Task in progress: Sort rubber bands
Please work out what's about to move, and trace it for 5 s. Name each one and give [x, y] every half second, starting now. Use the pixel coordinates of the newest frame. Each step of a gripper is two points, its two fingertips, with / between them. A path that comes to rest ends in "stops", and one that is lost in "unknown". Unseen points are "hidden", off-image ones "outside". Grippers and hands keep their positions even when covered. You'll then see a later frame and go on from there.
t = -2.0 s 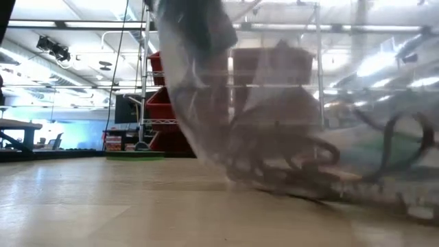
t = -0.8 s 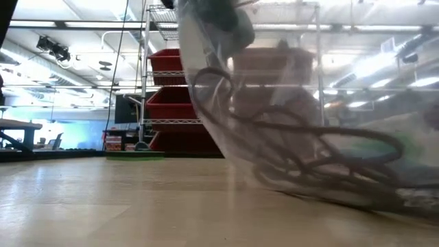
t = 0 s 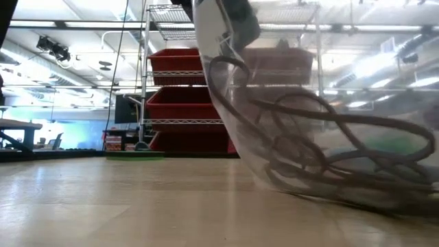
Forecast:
clear plastic zipper bag: [333, 93] [331, 93] [299, 98] [270, 100] [247, 85] [219, 68] [183, 48] [148, 28] [166, 24] [219, 30] [255, 45]
tangle of brown rubber bands: [333, 151] [329, 150] [272, 145] [226, 133] [222, 93] [207, 62] [177, 45] [146, 27] [164, 26] [213, 34] [239, 52]
robot's left gripper: [243, 15]/[243, 15] [239, 12]/[239, 11] outside outside outside outside outside outside outside outside outside

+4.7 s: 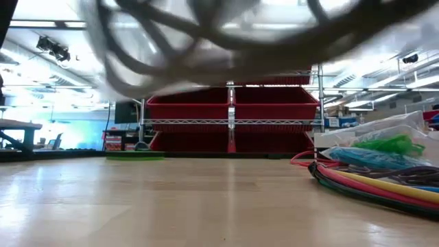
clear plastic zipper bag: [240, 33] [265, 54] [264, 53] [248, 36] [240, 24] hidden [302, 74] [314, 39] [354, 27] [366, 14] hidden
tangle of brown rubber bands: [233, 38] [243, 62] [233, 58] [223, 36] [228, 22] hidden [280, 98] [310, 51] [343, 23] hidden hidden

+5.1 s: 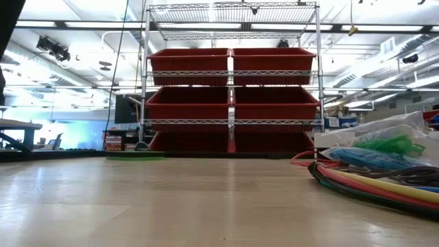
clear plastic zipper bag: hidden hidden hidden hidden hidden [301, 78] [300, 75] [293, 72] [260, 69] [259, 87] [258, 105]
tangle of brown rubber bands: hidden hidden hidden hidden hidden [278, 106] [276, 97] [280, 102] [264, 110] [264, 126] [264, 142]
robot's left gripper: outside outside outside outside outside outside outside outside [220, 46]/[219, 46] [223, 98]/[223, 98] [235, 92]/[235, 92]
robot's right gripper: outside outside outside outside outside outside outside outside outside outside/[356, 1] [299, 69]/[300, 70]

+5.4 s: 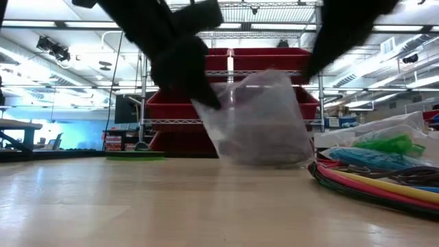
clear plastic zipper bag: [257, 120] [254, 128] [256, 128] [259, 127] [261, 129] [263, 130] [265, 129] [267, 130] [281, 130] [302, 104] [318, 82]
tangle of brown rubber bands: [264, 155] [266, 160] [268, 161] [268, 161] [268, 161] [269, 161] [270, 161] [271, 161] [278, 161] [313, 144] [342, 132]
brown rubber band: [381, 173] [381, 173] [381, 173] [381, 173] [381, 173] [381, 173] [326, 110] [199, 38] [264, 55] [282, 59] [292, 70]
robot's left gripper: [220, 105]/[220, 105] [220, 115]/[221, 116] [223, 115]/[223, 115] [225, 113]/[225, 114] [227, 114]/[228, 114] [228, 117]/[228, 118] [230, 116]/[230, 116] [230, 117]/[231, 117] [239, 118]/[239, 118] [252, 91]/[252, 91] [262, 50]/[263, 49]
robot's right gripper: [304, 76]/[304, 78] [409, 153]/[407, 149] [380, 91]/[382, 94] [379, 134]/[375, 136] [365, 176]/[362, 174] [360, 173]/[360, 173] outside outside outside outside outside

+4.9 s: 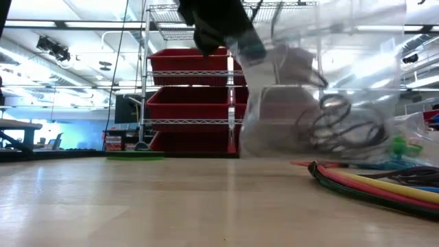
clear plastic zipper bag: [319, 82] [316, 79] [285, 96] [258, 105] [232, 115] [217, 119] [218, 116] [224, 108] [243, 88] [251, 84] [265, 81]
tangle of brown rubber bands: [341, 130] [345, 137] [331, 145] [302, 155] [274, 166] [257, 172] [256, 171] [256, 168] [257, 158] [263, 152] [268, 141]
brown rubber band: [296, 62] [276, 103] [302, 134] [278, 145] [254, 156] [240, 163] [239, 162] [239, 159] [240, 150] [246, 142] [254, 131]
brown rubber band: [408, 176] [408, 176] [408, 176] [408, 176] [408, 176] [408, 176] [332, 107] [255, 38] hidden hidden [246, 49]
robot's left gripper: [261, 58]/[261, 57] [249, 47]/[249, 46] [228, 70]/[228, 70] [224, 45]/[224, 45] [231, 62]/[231, 62] [232, 73]/[232, 73] [232, 73]/[232, 73] [240, 65]/[240, 64] [256, 39]/[256, 38] [253, 38]/[252, 37] [263, 18]/[263, 17]
robot's right gripper: outside outside [412, 31]/[396, 42] [405, 137]/[396, 139] [373, 155]/[367, 156] [375, 197]/[372, 195] [348, 136]/[348, 136] outside outside outside [260, 46]/[260, 46]

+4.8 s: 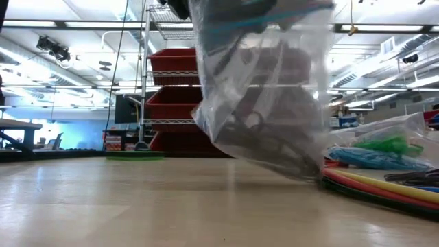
clear plastic zipper bag: [265, 82] [264, 79] [271, 79] [278, 79] [285, 79] [286, 79] [285, 82] [285, 82] [285, 81] [285, 80] [298, 74]
tangle of brown rubber bands: [271, 148] [264, 132] [267, 136] [270, 140] [273, 144] [273, 144] [273, 145] [273, 145] [273, 144] [274, 144] [289, 130]
brown rubber band: [254, 136] [254, 123] [257, 129] [261, 134] [264, 139] [264, 139] [265, 140] [265, 140] [265, 139] [265, 139] [278, 121]
brown rubber band: [232, 41] [268, 62] [276, 67] [284, 72] [293, 77] [296, 88] [291, 91] [292, 91] [292, 90] [293, 88] [302, 72]
robot's left gripper: [261, 24]/[261, 23] [267, 9]/[267, 7] [270, 5]/[270, 3] [268, 12]/[268, 10] [267, 14]/[267, 13] [267, 15]/[267, 13] [265, 17]/[265, 16] [266, 18]/[266, 16] [268, 15]/[268, 14] [268, 16]/[268, 14] [271, 10]/[271, 9]
robot's right gripper: [241, 15]/[241, 15] [272, 63]/[272, 63] [272, 55]/[268, 63] outside/[281, 24] [352, 39]/[338, 55] outside outside outside outside outside outside

